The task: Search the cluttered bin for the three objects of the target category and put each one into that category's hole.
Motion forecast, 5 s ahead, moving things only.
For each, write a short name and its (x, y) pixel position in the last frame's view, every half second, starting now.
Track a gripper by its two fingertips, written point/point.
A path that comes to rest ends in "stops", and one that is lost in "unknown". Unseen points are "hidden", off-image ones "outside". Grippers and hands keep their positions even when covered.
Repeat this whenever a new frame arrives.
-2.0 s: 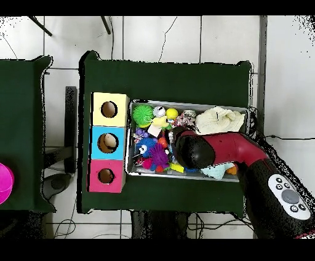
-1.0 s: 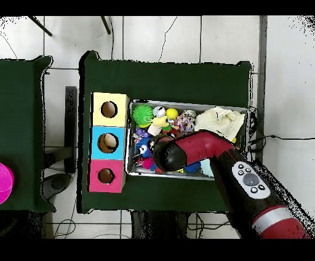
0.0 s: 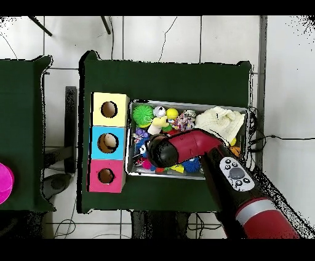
gripper: (154, 140)/(162, 137) (159, 140)/(168, 137) (162, 142)/(170, 139) (165, 143)/(175, 141) (169, 148)/(179, 146) (169, 148)/(178, 145) (165, 143)/(174, 141) (158, 131)/(167, 129) (150, 123)/(159, 121) (153, 123)/(162, 122) (158, 124)/(167, 123)

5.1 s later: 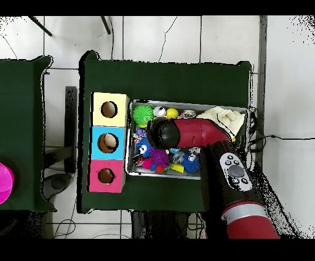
gripper: (158, 124)/(168, 122) (159, 123)/(168, 122) (160, 122)/(169, 120) (163, 121)/(172, 119) (164, 120)/(173, 119) (167, 118)/(177, 116) (181, 113)/(181, 113) (182, 113)/(182, 113) (177, 114)/(186, 113) (176, 114)/(186, 113) (167, 116)/(177, 117)

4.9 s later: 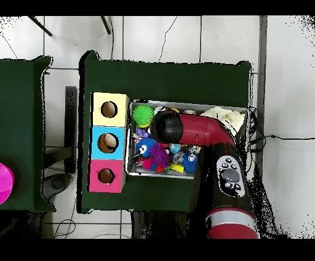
gripper: (170, 115)/(180, 116) (164, 116)/(173, 120) (170, 118)/(178, 124) (172, 122)/(180, 128) (174, 127)/(182, 132) (175, 128)/(182, 133) (176, 123)/(184, 128) (177, 119)/(185, 125) (175, 118)/(183, 124) (172, 118)/(180, 123) (171, 116)/(179, 122)

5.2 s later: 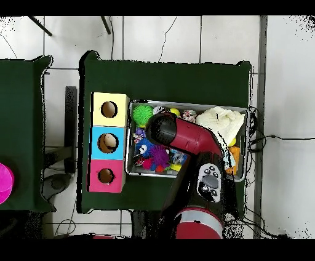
gripper: (171, 116)/(179, 122) (170, 115)/(178, 121) (167, 110)/(175, 116) (166, 108)/(174, 113) (165, 108)/(173, 113) (165, 107)/(173, 113) (168, 102)/(176, 108) (174, 109)/(181, 116) (181, 120)/(188, 127) (178, 126)/(186, 132) (174, 126)/(182, 133)

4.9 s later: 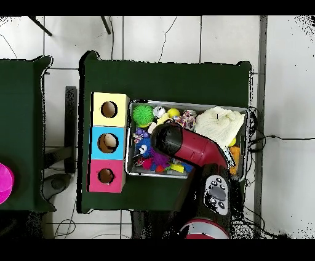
pale yellow plush toy: (163, 120) (163, 120) (164, 120) (164, 121) (167, 118) (170, 116) stops
gripper: (175, 126)/(182, 133) (172, 128)/(179, 134) (170, 132)/(177, 137) (170, 131)/(177, 136) (173, 129)/(180, 135) (177, 124)/(184, 130) (179, 119)/(186, 125) (179, 119)/(186, 125) (174, 119)/(181, 125) (171, 119)/(179, 125) (171, 118)/(178, 123)

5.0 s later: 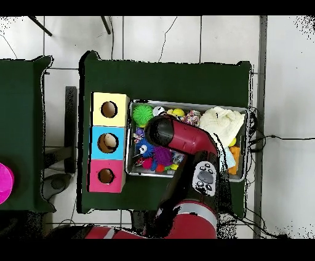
gripper: (171, 118)/(178, 123) (171, 114)/(178, 119) (170, 114)/(178, 120) (172, 110)/(179, 115) (176, 110)/(184, 115) (181, 110)/(189, 115) (182, 110)/(190, 115) (182, 110)/(190, 115) (182, 110)/(190, 115) (177, 113)/(184, 118) (167, 116)/(175, 120)

